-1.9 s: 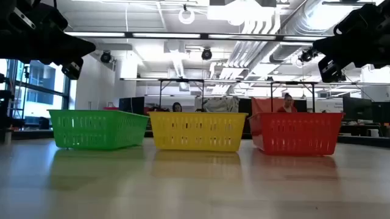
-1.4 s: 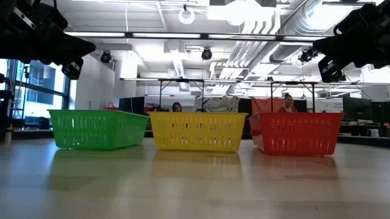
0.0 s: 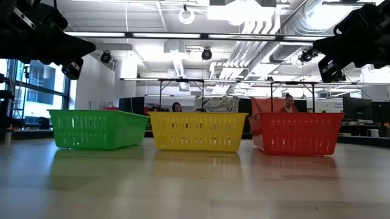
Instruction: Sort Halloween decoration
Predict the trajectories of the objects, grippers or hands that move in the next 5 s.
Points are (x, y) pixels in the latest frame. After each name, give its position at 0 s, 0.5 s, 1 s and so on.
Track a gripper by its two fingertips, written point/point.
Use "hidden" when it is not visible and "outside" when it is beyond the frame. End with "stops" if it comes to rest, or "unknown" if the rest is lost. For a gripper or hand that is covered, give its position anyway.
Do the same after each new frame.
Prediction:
robot's right gripper: (315, 47)/(315, 47) (315, 47)/(315, 47) (315, 47)/(315, 47) (311, 8)/(311, 8) (293, 46)/(299, 52) (316, 93)/(332, 95) (311, 122)/(321, 122) (311, 137)/(321, 137) (316, 143)/(329, 142) (310, 142)/(324, 143) (315, 148)/(329, 147)

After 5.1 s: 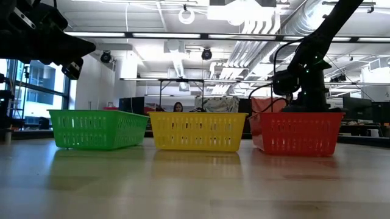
small orange Halloween decoration: hidden hidden hidden (264, 76) (240, 26) (229, 2) (272, 40) hidden hidden (282, 47) hidden
robot's right gripper: (316, 148)/(329, 147) (320, 148)/(326, 148) (309, 140)/(315, 140) (281, 107)/(286, 109) (235, 21)/(235, 29) outside/(228, 4) (271, 41)/(269, 49) (283, 118)/(280, 121) (282, 125)/(276, 129) (298, 41)/(295, 62) outside

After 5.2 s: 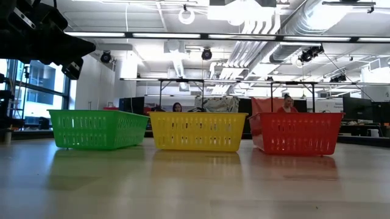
small orange Halloween decoration: hidden hidden hidden hidden hidden hidden hidden hidden (258, 8) (266, 4) (275, 15)
robot's right gripper: outside outside outside outside outside outside outside outside (239, 2)/(239, 8) outside (269, 6)/(268, 12)

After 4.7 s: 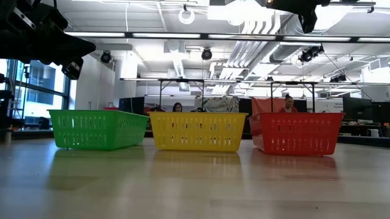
small orange Halloween decoration: (270, 2) (276, 19) hidden hidden hidden hidden hidden hidden hidden hidden hidden
robot's left gripper: (95, 49)/(94, 49) (95, 49)/(94, 49) (95, 49)/(94, 49) (95, 49)/(94, 49) (95, 49)/(95, 49) (97, 11)/(97, 10) (133, 21)/(134, 19) (119, 83)/(122, 80) (113, 123)/(105, 122) (120, 128)/(113, 127) (123, 129)/(115, 129)
robot's right gripper: outside/(266, 3) (279, 37)/(279, 42) (286, 106)/(288, 108) (286, 126)/(292, 129) (248, 47)/(255, 61) (278, 13)/(284, 29) (279, 22)/(282, 33) (276, 27)/(281, 38) (262, 30)/(269, 42) (259, 40)/(266, 50) (260, 41)/(267, 51)

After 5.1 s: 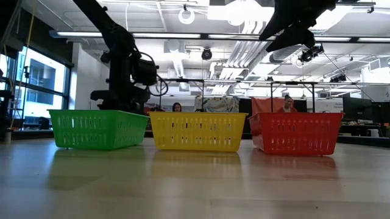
small orange Halloween decoration: hidden hidden hidden hidden hidden hidden hidden hidden (206, 12) (209, 10) (227, 7)
robot's left gripper: (121, 131)/(113, 130) (118, 138)/(110, 137) (119, 139)/(110, 139) (119, 139)/(112, 139) (119, 139)/(114, 139) (118, 139)/(115, 139) (128, 128)/(126, 128) (164, 95)/(164, 94) (199, 32)/(197, 27) (214, 6)/(212, 0) (228, 7)/(227, 2)
robot's right gripper: (260, 41)/(267, 51) (260, 42)/(267, 52) (260, 43)/(268, 52) (260, 43)/(268, 52) (260, 43)/(268, 52) (260, 42)/(268, 52) (260, 43)/(268, 52) (253, 34)/(261, 44) (237, 2)/(241, 16) outside/(239, 9) outside

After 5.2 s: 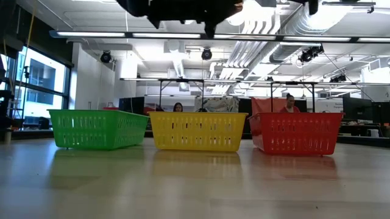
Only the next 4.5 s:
small orange Halloween decoration: (238, 6) (292, 46) (325, 77) (311, 87) (291, 96) hidden hidden hidden hidden hidden
robot's left gripper: (243, 7)/(242, 2) (302, 49)/(304, 44) (326, 78)/(330, 75) (323, 83)/(327, 79) (284, 104)/(286, 102) (279, 107)/(286, 103) (220, 53)/(225, 43) (170, 26)/(176, 14) (157, 42)/(164, 33) (91, 111)/(102, 111)
robot's right gripper: outside outside/(281, 10) outside/(282, 11) outside/(282, 11) outside/(282, 12) (276, 0)/(280, 13) (276, 2)/(281, 15) (277, 5)/(282, 18) (277, 5)/(282, 18) (276, 12)/(283, 25)

